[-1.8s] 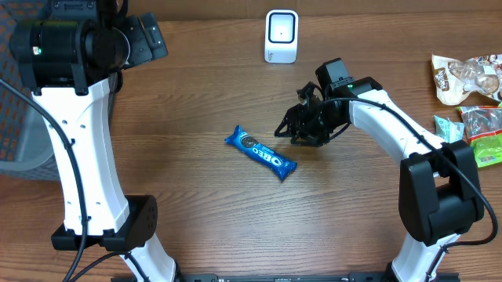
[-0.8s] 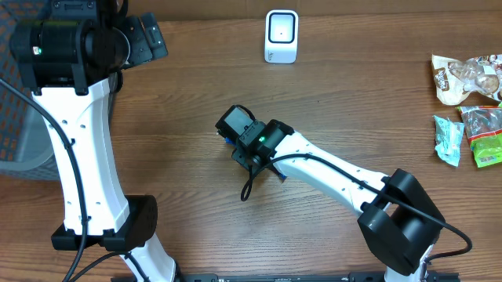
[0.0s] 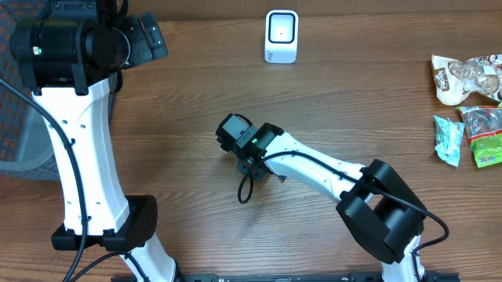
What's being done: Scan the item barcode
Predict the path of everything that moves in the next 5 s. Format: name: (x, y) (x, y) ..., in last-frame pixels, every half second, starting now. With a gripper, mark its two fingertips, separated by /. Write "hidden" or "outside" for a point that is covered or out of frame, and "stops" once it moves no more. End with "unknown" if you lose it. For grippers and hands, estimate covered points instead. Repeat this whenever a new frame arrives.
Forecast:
blue Oreo pack: (256, 157) (270, 144) (280, 139) (285, 135) (288, 134) (283, 146) (280, 153) (280, 153) (280, 154) (281, 155) (287, 149)
robot's right gripper: (256, 165)/(262, 155) (270, 155)/(282, 138) (277, 151)/(293, 129) (278, 137)/(292, 116) (288, 144)/(300, 128) (278, 151)/(289, 142) (290, 131)/(303, 129) (264, 153)/(277, 142) (273, 161)/(287, 148) (280, 160)/(281, 159) (282, 143)/(282, 143)

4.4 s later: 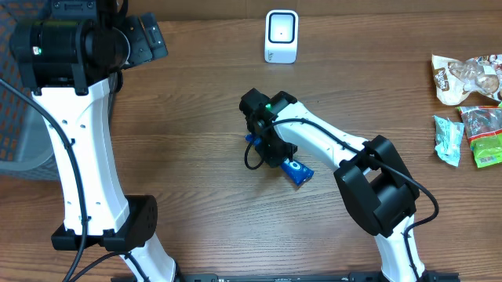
blue Oreo pack: (280, 157) (286, 150) (291, 143) (295, 139) (296, 141) (311, 139) (309, 138) (313, 129) (313, 133) (313, 137) (299, 142)
robot's right gripper: (279, 160)/(282, 157) (276, 154)/(277, 153) (296, 132)/(305, 134) (294, 144)/(313, 143) (295, 160)/(306, 159) (316, 154)/(317, 154) (318, 148)/(330, 142) (302, 145)/(322, 133) (306, 113)/(315, 108) (300, 129)/(309, 124) (290, 135)/(291, 135)

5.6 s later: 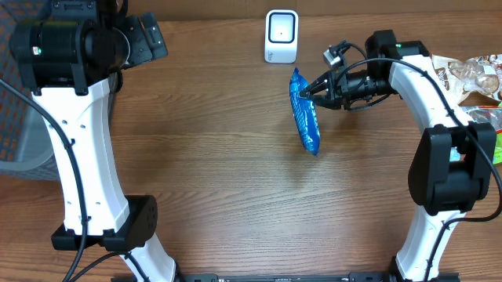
blue Oreo pack: (304, 112) (277, 134) (261, 146) (260, 146) (260, 146) (255, 146) (286, 125) (320, 111) (297, 124) (264, 147) (264, 147)
robot's right gripper: (300, 96)/(301, 98) (286, 107)/(287, 111) (282, 124)/(287, 129) (285, 151)/(299, 155) (280, 149)/(296, 153) (284, 156)/(284, 156) (314, 130)/(315, 130) (336, 111)/(336, 111) (299, 143)/(299, 143) (272, 187)/(280, 165) (270, 145)/(297, 137)

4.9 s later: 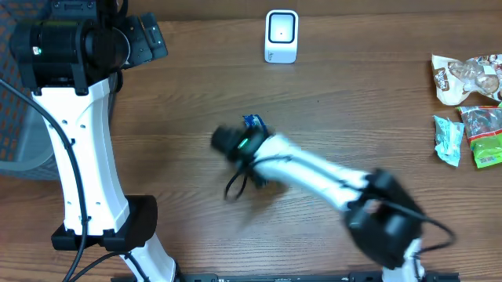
blue Oreo pack: (264, 147) (264, 147) (264, 147) (261, 148) (259, 149) (266, 144) (272, 140) (278, 136) (280, 134) (286, 130) (296, 119)
robot's right gripper: (268, 170)/(292, 155) (288, 124)/(309, 125) (275, 133)/(290, 134) (261, 146)/(274, 145) (261, 151)/(261, 151) (277, 138)/(283, 135) (269, 138)/(293, 128) (295, 106)/(312, 108) (279, 127)/(289, 130) (278, 133)/(279, 134) (294, 107)/(296, 107)

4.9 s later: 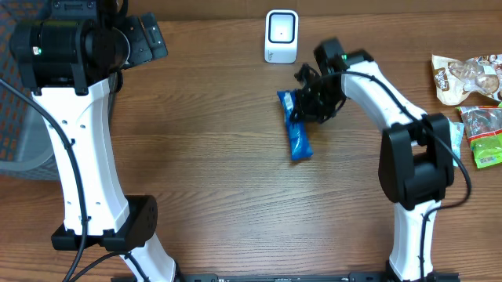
blue Oreo pack: (295, 125) (301, 93) (298, 79) (292, 70) (294, 89) hidden hidden (296, 111) (296, 111) (296, 112) (300, 107)
robot's right gripper: (292, 119)/(294, 119) (298, 83)/(300, 83) (286, 82)/(288, 82) (292, 71)/(293, 70) (301, 95)/(303, 95) (288, 117)/(301, 110) (306, 87)/(328, 85) (320, 101)/(335, 109) (298, 121)/(312, 125) (301, 126)/(305, 127) (317, 120)/(322, 120)

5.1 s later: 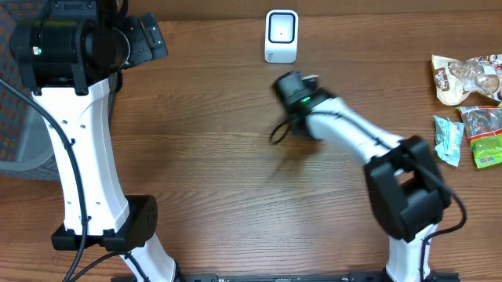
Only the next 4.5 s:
blue Oreo pack: (300, 106) (300, 114) (300, 119) (299, 119) (288, 119) (276, 120) (271, 121) stops
robot's right gripper: (314, 119)/(319, 118) (289, 127)/(303, 118) (293, 130)/(313, 115) (295, 126)/(305, 116) (297, 122)/(299, 121) (272, 79)/(272, 79) (244, 107)/(276, 95) (248, 113)/(269, 103) (264, 123)/(279, 117) (267, 123)/(273, 121)

